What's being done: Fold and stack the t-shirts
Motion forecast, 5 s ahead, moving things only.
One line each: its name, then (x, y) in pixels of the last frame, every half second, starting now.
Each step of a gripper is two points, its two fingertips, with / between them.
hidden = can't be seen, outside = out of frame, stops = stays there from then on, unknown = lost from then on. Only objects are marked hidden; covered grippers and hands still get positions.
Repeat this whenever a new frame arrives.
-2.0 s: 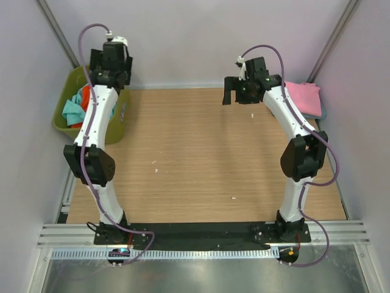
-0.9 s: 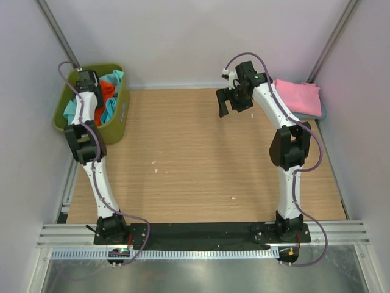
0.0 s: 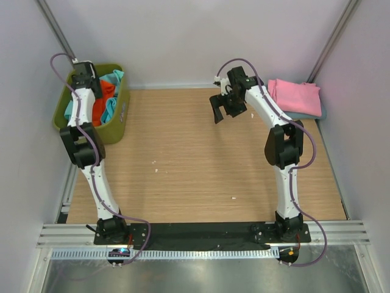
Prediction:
orange t-shirt: (94, 104) (94, 104) (94, 104) (103, 99) (156, 97) (229, 146) (244, 159) (244, 159) (244, 159) (242, 157) (198, 117)
robot's left gripper: (83, 99)/(96, 97) (90, 104)/(98, 103) (96, 103)/(96, 103) (102, 72)/(102, 72) (166, 59)/(166, 59) (185, 82)/(198, 91) (138, 116)/(159, 122) (117, 112)/(140, 115) (107, 110)/(130, 111) (100, 113)/(123, 112) (105, 113)/(128, 112)
robot's right gripper: (216, 123)/(231, 117) (216, 123)/(232, 117) (215, 123)/(231, 116) (222, 106)/(240, 99) (231, 92)/(251, 85) (246, 83)/(268, 77) (220, 143)/(229, 127) (196, 144)/(203, 129) (192, 152)/(197, 140) (187, 131)/(188, 131) (211, 57)/(211, 57)

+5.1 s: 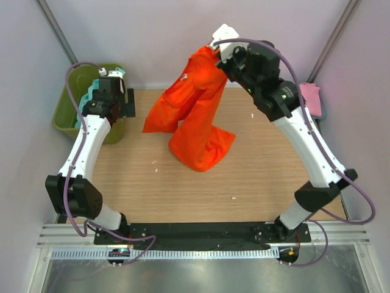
orange t-shirt: (193, 113) (226, 136) (243, 145) (243, 145) (243, 145) (239, 143) (234, 141) (212, 123) (198, 117) (199, 128) (199, 134)
robot's left gripper: (106, 113)/(128, 111) (109, 110)/(131, 108) (109, 114)/(131, 113) (106, 119)/(128, 117) (103, 120)/(125, 118) (104, 122)/(125, 120) (106, 122)/(127, 120) (133, 120)/(147, 118) (158, 126)/(169, 124) (158, 132)/(168, 131) (163, 126)/(169, 125)
robot's right gripper: (223, 57)/(223, 57) (278, 140)/(295, 130) (217, 104)/(224, 91) (198, 138)/(201, 128) (194, 140)/(196, 129) (193, 143)/(196, 133) (194, 131)/(194, 130) (221, 32)/(222, 32) (246, 83)/(246, 83) (247, 96)/(247, 96) (246, 96)/(246, 96)

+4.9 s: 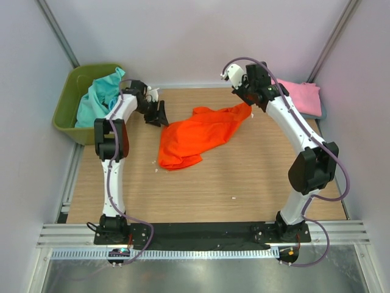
orange t-shirt: (199, 134) (199, 134) (199, 133) (202, 106) (214, 108) (219, 131) (211, 164) (211, 155) (212, 146) (212, 142) (211, 141)
robot's left gripper: (161, 126)/(169, 125) (167, 126)/(169, 125) (161, 120)/(162, 120) (140, 74)/(140, 74) (117, 75)/(117, 75) (110, 70)/(110, 70) (139, 107)/(139, 107) (149, 111)/(150, 111) (148, 101)/(148, 101) (149, 102)/(149, 102) (149, 93)/(149, 93)
robot's right gripper: (246, 96)/(246, 96) (246, 97)/(246, 97) (251, 91)/(251, 91) (277, 68)/(277, 68) (316, 54)/(316, 54) (331, 50)/(331, 50) (269, 90)/(269, 90) (247, 89)/(247, 88) (248, 83)/(249, 83) (250, 81)/(250, 81) (255, 85)/(255, 85)

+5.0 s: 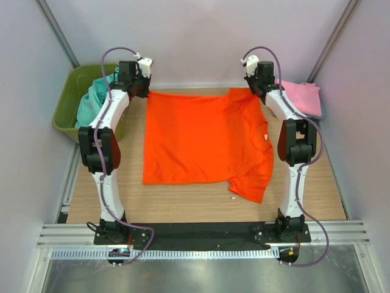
orange t-shirt: (211, 140) (211, 148) (211, 152) (211, 154) (211, 155) (211, 155) (211, 155) (211, 155) (211, 155) (211, 155) (210, 151)
robot's left gripper: (149, 92)/(149, 92) (149, 108)/(149, 108) (146, 118)/(146, 118) (145, 129)/(146, 129) (143, 121)/(149, 122) (154, 133)/(158, 133) (154, 132)/(158, 132) (155, 124)/(158, 124) (155, 125)/(159, 125) (156, 132)/(160, 132) (156, 126)/(160, 126)
robot's right gripper: (254, 85)/(254, 85) (258, 99)/(258, 99) (256, 115)/(257, 114) (254, 129)/(255, 128) (249, 123)/(254, 120) (241, 125)/(244, 123) (231, 138)/(233, 136) (245, 135)/(247, 134) (244, 150)/(245, 149) (246, 131)/(247, 130) (247, 128)/(248, 127)

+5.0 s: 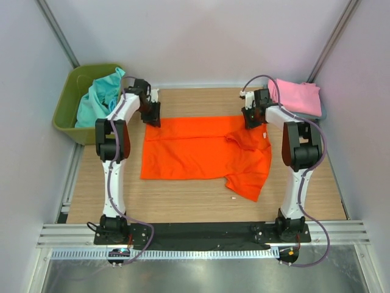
orange t-shirt: (210, 151) (209, 138) (209, 137) (209, 137) (209, 136) (208, 136) (207, 134) (207, 134) (207, 134) (207, 134) (206, 130)
robot's left gripper: (156, 126)/(160, 126) (152, 113)/(158, 113) (150, 98)/(169, 101) (149, 137)/(167, 141) (141, 134)/(160, 140) (140, 135)/(158, 141) (136, 155)/(150, 158) (141, 161)/(149, 162) (142, 163)/(146, 163) (146, 164)/(147, 164) (144, 146)/(144, 146)
robot's right gripper: (247, 128)/(248, 127) (245, 113)/(248, 112) (251, 118)/(262, 108) (253, 188)/(253, 172) (252, 187)/(251, 174) (251, 177)/(251, 176) (252, 161)/(252, 161) (251, 160)/(251, 160) (251, 160)/(251, 160) (251, 159)/(251, 159) (253, 142)/(253, 142)

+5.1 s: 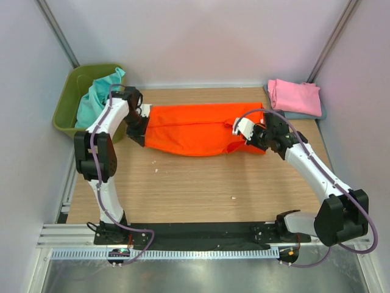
orange t-shirt: (206, 129) (206, 125) (204, 120) (204, 119) (204, 119) (199, 121) (195, 127) (196, 131) (197, 134) (199, 136) (204, 138)
robot's left gripper: (144, 146)/(144, 146) (146, 133)/(146, 133) (138, 122)/(145, 123) (141, 120)/(149, 121) (152, 130)/(159, 131) (150, 139)/(157, 140) (152, 159)/(158, 161) (158, 167)/(164, 172) (169, 176)/(174, 183) (177, 184)/(178, 185) (195, 188)/(196, 189)
robot's right gripper: (253, 140)/(253, 140) (251, 115)/(251, 115) (242, 98)/(244, 95) (244, 98)/(253, 90) (237, 121)/(246, 117) (234, 118)/(242, 114) (227, 114)/(237, 109) (227, 113)/(238, 107) (221, 107)/(232, 103) (220, 107)/(232, 102) (218, 104)/(229, 99)

